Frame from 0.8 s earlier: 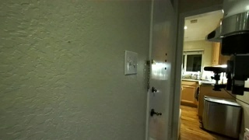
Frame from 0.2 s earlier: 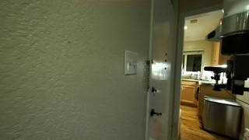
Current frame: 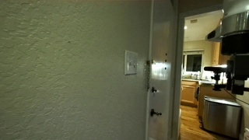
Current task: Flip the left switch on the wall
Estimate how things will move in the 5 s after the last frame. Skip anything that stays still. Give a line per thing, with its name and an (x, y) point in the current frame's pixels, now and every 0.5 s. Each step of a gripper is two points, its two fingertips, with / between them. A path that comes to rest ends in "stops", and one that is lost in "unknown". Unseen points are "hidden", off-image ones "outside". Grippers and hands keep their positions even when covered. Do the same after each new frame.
gripper: (230, 90)/(236, 94) (230, 90)/(236, 94) (212, 87)/(215, 92) (182, 81)/(177, 84) (175, 80)/(170, 82) (169, 79)/(163, 81) (153, 69)/(144, 69) (144, 61)/(138, 61) (136, 58)/(133, 58) stops

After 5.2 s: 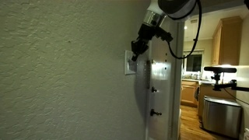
gripper: (133, 61)/(133, 61) (132, 61)/(131, 60) (131, 64)/(131, 64) (132, 70)/(131, 70) (135, 53)/(135, 53) (135, 56)/(134, 56) (133, 61)/(133, 61) (133, 59)/(133, 59) (133, 61)/(132, 61) (133, 63)/(132, 63) (134, 67)/(134, 67)

